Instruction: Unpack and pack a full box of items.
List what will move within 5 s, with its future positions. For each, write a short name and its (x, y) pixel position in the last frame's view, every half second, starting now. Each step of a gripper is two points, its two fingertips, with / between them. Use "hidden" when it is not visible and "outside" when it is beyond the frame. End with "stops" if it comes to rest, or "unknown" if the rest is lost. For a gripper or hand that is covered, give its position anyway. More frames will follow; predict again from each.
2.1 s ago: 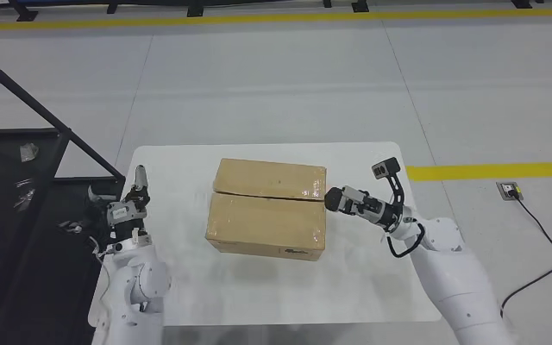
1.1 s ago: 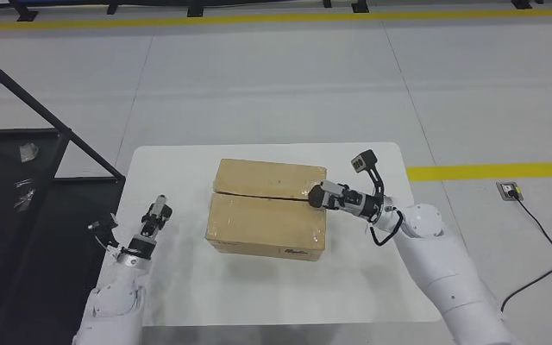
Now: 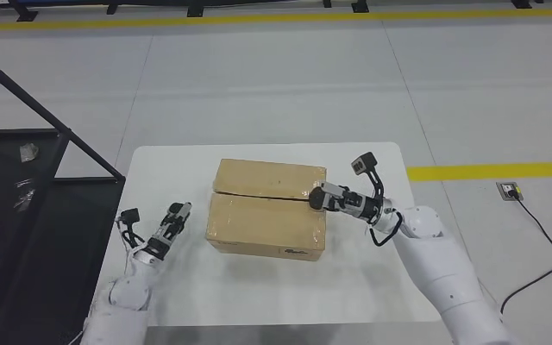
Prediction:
clear tape strip: (212, 195) (212, 195) (212, 195) (212, 195) (212, 195) (212, 195) (212, 195) (211, 194) (211, 194) (200, 196) (190, 198)
robot's left gripper: (182, 205)/(190, 203) (188, 200)/(201, 202) (187, 201)/(199, 204) (174, 205)/(203, 209) (161, 206)/(202, 213) (164, 199)/(200, 205) (173, 195)/(204, 202) (184, 190)/(203, 194) (191, 190)/(192, 190) (170, 192)/(171, 192) (162, 196)/(163, 196)
robot's right gripper: (324, 185)/(310, 196) (327, 185)/(312, 196) (326, 184)/(312, 195) (326, 183)/(311, 195) (325, 182)/(310, 194) (324, 182)/(310, 194) (325, 181)/(311, 193) (327, 182)/(312, 193) (329, 182)/(313, 194) (323, 180)/(309, 192) (303, 183)/(294, 196)

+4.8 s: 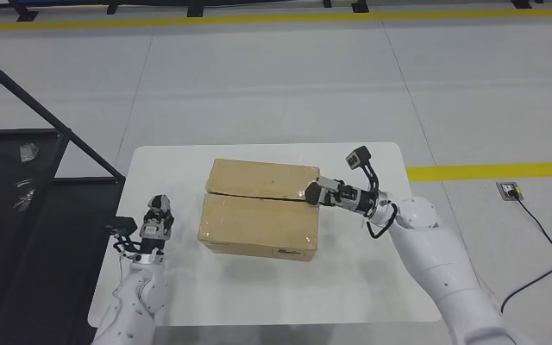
clear tape strip: (191, 197) (187, 199) (182, 198) (170, 195) (174, 190) (183, 186) (192, 185) (201, 186) stops
robot's left gripper: (163, 194)/(163, 194) (161, 198)/(162, 198) (155, 199)/(155, 199) (136, 197)/(136, 197) (140, 190)/(140, 190) (168, 182)/(168, 182) (183, 178)/(183, 178) (192, 181)/(192, 181) (196, 184)/(196, 184) (194, 183)/(194, 183) (186, 180)/(186, 180)
robot's right gripper: (319, 179)/(306, 191) (275, 187)/(275, 201) (271, 188)/(275, 206) (270, 188)/(275, 206) (269, 187)/(273, 205) (252, 197)/(251, 206) (243, 208)/(239, 210) (237, 205)/(228, 206) (231, 200)/(224, 203) (228, 200)/(227, 200) (234, 197)/(234, 197)

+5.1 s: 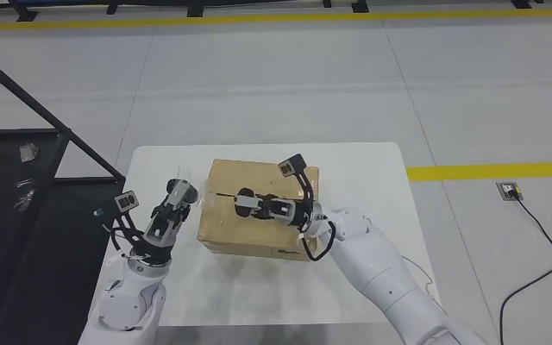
clear tape strip: (198, 187) (202, 187) (204, 187) (203, 185) (203, 185) (206, 185) (207, 185) (205, 185) (200, 185) (190, 183) (174, 180)
robot's left gripper: (186, 180)/(186, 180) (191, 181)/(191, 181) (195, 182)/(195, 182) (192, 180)/(192, 181) (195, 179)/(195, 179) (197, 178)/(197, 179) (200, 180)/(200, 180) (198, 182)/(197, 183) (186, 179)/(186, 179) (169, 175)/(169, 175) (152, 175)/(152, 175)
robot's right gripper: (234, 198)/(234, 198) (238, 203)/(224, 210) (226, 204)/(218, 208) (232, 201)/(224, 205) (232, 200)/(224, 205) (237, 199)/(226, 204) (234, 201)/(224, 206) (225, 205)/(224, 206) (233, 199)/(233, 199) (247, 195)/(247, 195) (262, 193)/(262, 193)

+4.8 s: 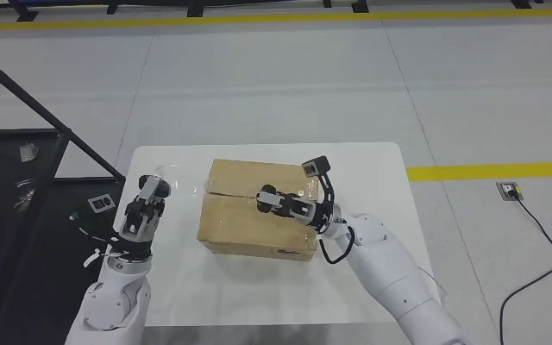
clear tape strip: (180, 180) (165, 179) (154, 177) (160, 176) (166, 175) (179, 169) (192, 163) (201, 158) (213, 157) stops
robot's left gripper: (156, 175)/(156, 175) (148, 176)/(148, 176) (146, 175)/(145, 175) (156, 175)/(156, 175) (144, 159)/(144, 159) (158, 151)/(158, 151) (182, 156)/(182, 156) (193, 151)/(193, 151) (204, 149)/(203, 149) (203, 148)/(202, 147) (199, 147)/(198, 147)
robot's right gripper: (257, 194)/(257, 194) (268, 191)/(268, 191) (270, 191)/(270, 191) (253, 205)/(252, 200) (235, 228)/(250, 200) (222, 236)/(252, 196) (206, 242)/(242, 193) (197, 251)/(248, 202) (201, 245)/(256, 201) (205, 233)/(258, 201) (194, 238)/(241, 206)

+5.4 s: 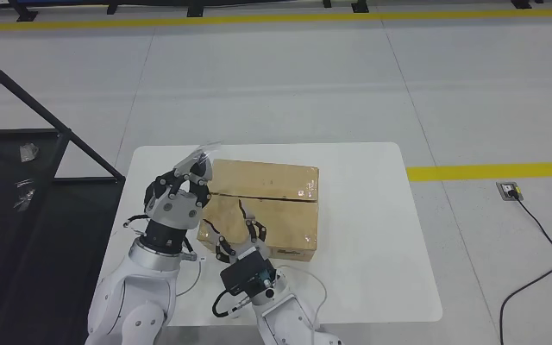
clear tape strip: (214, 160) (216, 162) (219, 164) (222, 166) (224, 168) (226, 169) (222, 172) (215, 175) (208, 179) (220, 172) (219, 169)
robot's left gripper: (203, 150)/(202, 150) (201, 150)/(201, 150) (200, 148)/(199, 147) (195, 146)/(195, 146) (187, 143)/(187, 143) (181, 147)/(181, 147) (182, 157)/(181, 156) (193, 177)/(163, 162) (196, 208)/(162, 182) (186, 223)/(139, 190) (164, 201)/(106, 177)
robot's right gripper: (200, 225)/(243, 199) (215, 212)/(249, 197) (228, 209)/(250, 200) (247, 202)/(247, 202) (259, 199)/(260, 198) (274, 195)/(275, 195) (265, 188)/(265, 188) (266, 172)/(267, 172) (259, 168)/(260, 167) (262, 159)/(262, 158) (250, 160)/(250, 159)

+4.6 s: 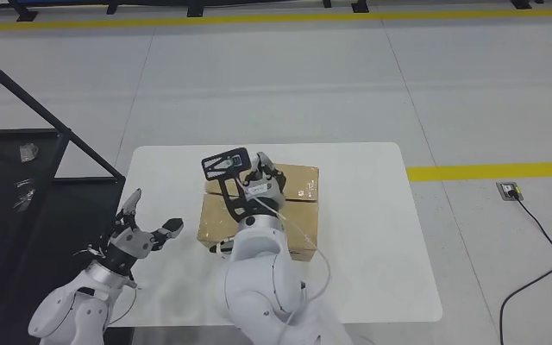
clear tape strip: (223, 170) (217, 168) (198, 164) (198, 164) (198, 164) (207, 165) (198, 165) (198, 170) (190, 176) (182, 180) (179, 182)
robot's left gripper: (182, 223)/(134, 189) (162, 198)/(101, 176) (147, 186)/(75, 177) (147, 186)/(75, 177) (147, 186)/(75, 177) (144, 186)/(80, 181) (170, 194)/(165, 223) (181, 199)/(181, 232) (178, 200)/(213, 237) (164, 197)/(222, 231) (155, 197)/(190, 211)
robot's right gripper: (261, 158)/(262, 157) (246, 159)/(246, 159) (224, 155)/(224, 155) (224, 155)/(225, 155) (224, 155)/(225, 155) (235, 156)/(236, 156) (221, 156)/(222, 156) (217, 155)/(218, 155) (211, 149)/(212, 149) (190, 163)/(190, 163) (196, 163)/(197, 163)

